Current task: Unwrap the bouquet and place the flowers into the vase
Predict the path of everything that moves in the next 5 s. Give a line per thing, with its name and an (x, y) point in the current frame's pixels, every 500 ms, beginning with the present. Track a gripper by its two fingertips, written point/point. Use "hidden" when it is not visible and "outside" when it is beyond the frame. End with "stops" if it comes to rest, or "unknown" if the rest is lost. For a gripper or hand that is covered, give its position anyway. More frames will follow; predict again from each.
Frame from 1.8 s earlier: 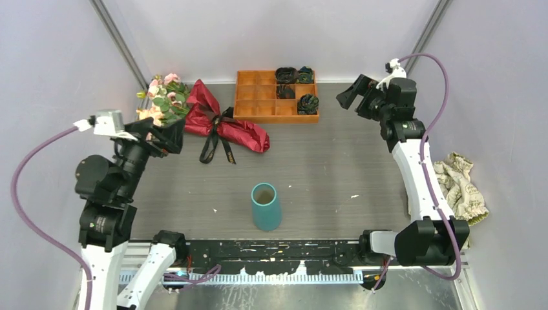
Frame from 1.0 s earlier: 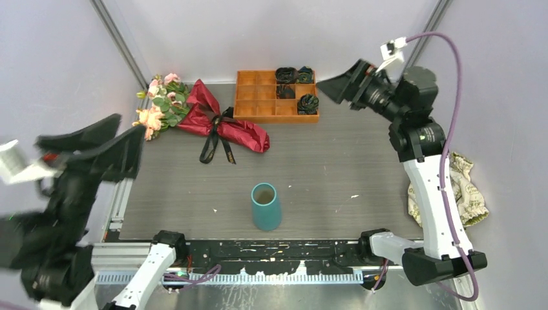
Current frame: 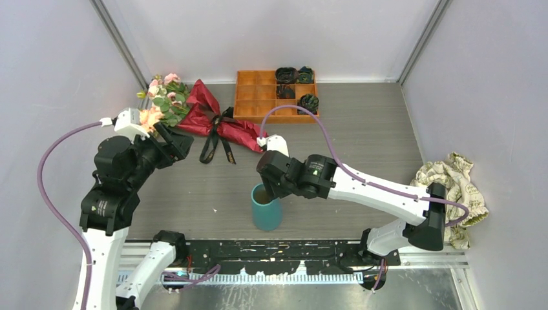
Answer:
teal vase: (266, 206) (276, 200) (286, 193) (296, 187) (315, 166) (322, 154) (320, 149) stops
robot's left gripper: (173, 143)/(192, 136) (168, 147)/(187, 140) (169, 149)/(188, 142) (170, 150)/(189, 143) (171, 151)/(190, 144) (176, 153)/(194, 146) (179, 154)/(197, 147) (182, 156)/(199, 148) (191, 156)/(206, 147) (212, 136)/(227, 126) (228, 141)/(240, 133)
robot's right gripper: (270, 190)/(282, 184) (264, 193)/(274, 189) (283, 184)/(287, 183) (307, 171)/(312, 170) (334, 152)/(339, 152) (335, 139)/(339, 139) (334, 139)/(338, 139) (326, 132)/(340, 133) (332, 107)/(362, 113) (335, 116)/(364, 120) (327, 124)/(356, 126)

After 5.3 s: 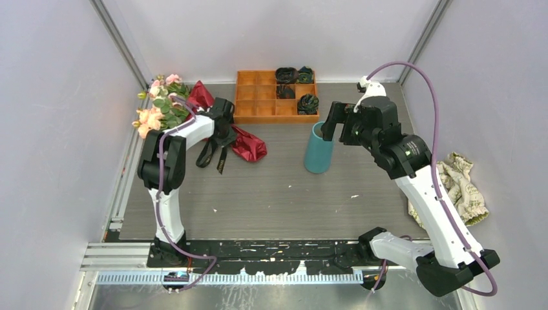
bouquet in red wrapping: (197, 119) (200, 151) (199, 163) (199, 162) (201, 160) (205, 158) (213, 156) (221, 154) (236, 146) (249, 142) (248, 143)
black ribbon: (215, 144) (212, 174) (211, 188) (209, 188) (206, 189) (211, 188) (220, 183) (229, 179) (238, 174) (255, 174) (253, 173)
robot's left gripper: (233, 145)/(233, 145) (222, 183)/(222, 183) (195, 209)/(210, 201) (182, 199)/(205, 184) (191, 191)/(212, 176) (199, 188)/(219, 174) (217, 175)/(219, 174) (226, 167)/(228, 166) (239, 157)/(241, 157) (253, 156)/(265, 154) (218, 156)/(238, 151)
robot's right gripper: (323, 128)/(351, 130) (318, 134)/(344, 137) (306, 142)/(331, 142) (286, 155)/(311, 147) (289, 156)/(314, 147) (283, 157)/(308, 148) (282, 159)/(306, 150) (281, 161)/(305, 153) (287, 159)/(312, 152) (290, 164)/(314, 156) (278, 176)/(298, 169)

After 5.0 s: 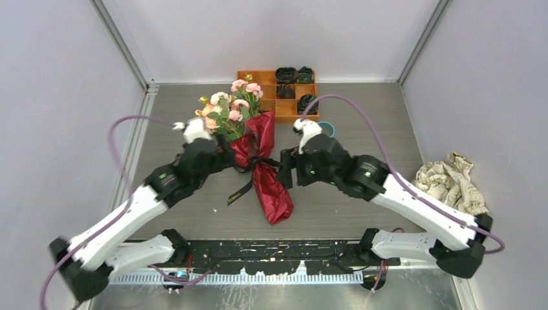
black ribbon: (253, 173) (253, 173) (252, 173) (251, 174) (251, 175) (251, 176) (251, 176) (251, 176) (254, 172) (258, 167) (272, 158)
robot's left gripper: (214, 156)/(233, 151) (172, 168)/(190, 160) (166, 172)/(184, 163) (169, 171)/(187, 163) (190, 167)/(210, 160) (210, 157)/(225, 148) (226, 153)/(239, 146) (226, 157)/(238, 150) (227, 156)/(238, 149) (231, 153)/(242, 145) (234, 149)/(244, 142)
robot's right gripper: (276, 178)/(296, 170) (248, 190)/(258, 185) (249, 173)/(256, 170) (253, 170)/(259, 168) (256, 168)/(259, 168) (256, 161)/(258, 160) (251, 169)/(260, 166) (250, 174)/(256, 172) (252, 169)/(252, 169) (258, 155)/(258, 155) (280, 142)/(280, 142)

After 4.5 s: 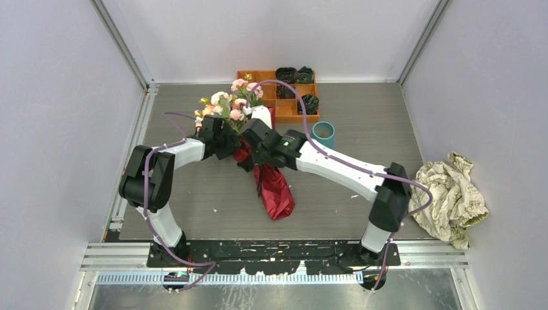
bouquet in red wrapping: (248, 141) (250, 139) (251, 137) (252, 136) (252, 137) (252, 137) (252, 137) (252, 138) (246, 140) (239, 144) (233, 147)
black ribbon: (258, 167) (273, 157) (283, 151) (278, 156) (245, 185) (242, 189) (242, 189) (242, 189) (236, 191) (229, 194) (221, 196)
robot's left gripper: (231, 152)/(242, 145) (234, 149)/(244, 142) (235, 147)/(246, 140) (233, 147)/(243, 140) (213, 140)/(225, 132) (219, 168)/(232, 162) (240, 181)/(251, 177) (249, 174)/(249, 174) (216, 165)/(217, 165) (213, 177)/(214, 177) (213, 179)/(213, 179)
robot's right gripper: (258, 154)/(259, 154) (283, 141)/(283, 141) (309, 139)/(310, 139) (283, 148)/(283, 148) (233, 197)/(250, 183) (283, 146)/(299, 144) (271, 154)/(286, 152) (271, 152)/(286, 150) (268, 155)/(284, 153) (259, 169)/(274, 167) (242, 163)/(257, 159)

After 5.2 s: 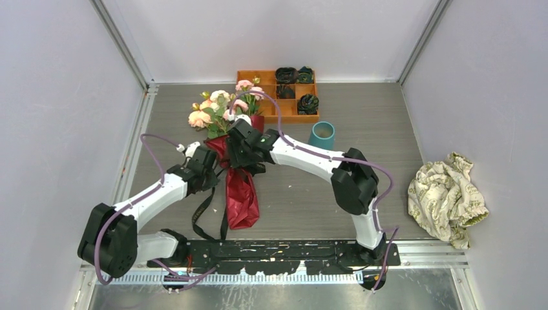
black ribbon: (219, 197) (219, 197) (219, 197) (219, 197) (221, 197) (219, 196) (225, 190) (235, 184) (235, 184) (238, 183) (240, 182)
robot's left gripper: (212, 182)/(212, 182) (213, 182)/(213, 182) (213, 183)/(213, 182) (213, 183)/(214, 183) (212, 183)/(213, 182) (212, 182)/(213, 182) (211, 185)/(212, 185) (212, 185)/(214, 184) (232, 175)/(232, 175) (244, 184)/(244, 184) (245, 183)/(245, 182)
robot's right gripper: (234, 163)/(247, 159) (241, 163)/(243, 162) (262, 155)/(264, 154) (242, 160)/(255, 156) (236, 164)/(245, 160) (248, 155)/(250, 154) (271, 138)/(273, 138) (270, 133)/(285, 129) (248, 157)/(260, 153) (237, 155)/(249, 151) (242, 162)/(253, 160)

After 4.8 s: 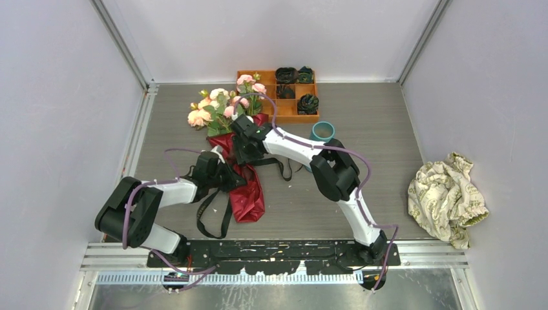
robot's left gripper: (246, 183)/(246, 183) (244, 183)/(245, 183) (241, 183)/(241, 183) (236, 184)/(236, 184) (236, 184)/(236, 184) (237, 183)/(237, 183) (238, 180)/(238, 180) (219, 176)/(219, 176) (221, 181)/(221, 181) (223, 182)/(223, 182) (229, 177)/(229, 177)
robot's right gripper: (242, 163)/(252, 160) (252, 160)/(263, 157) (277, 162)/(288, 158) (255, 154)/(268, 150) (239, 159)/(250, 156) (250, 170)/(261, 166) (266, 183)/(277, 178) (252, 162)/(264, 158) (243, 165)/(253, 163) (250, 167)/(251, 167) (257, 160)/(258, 160)

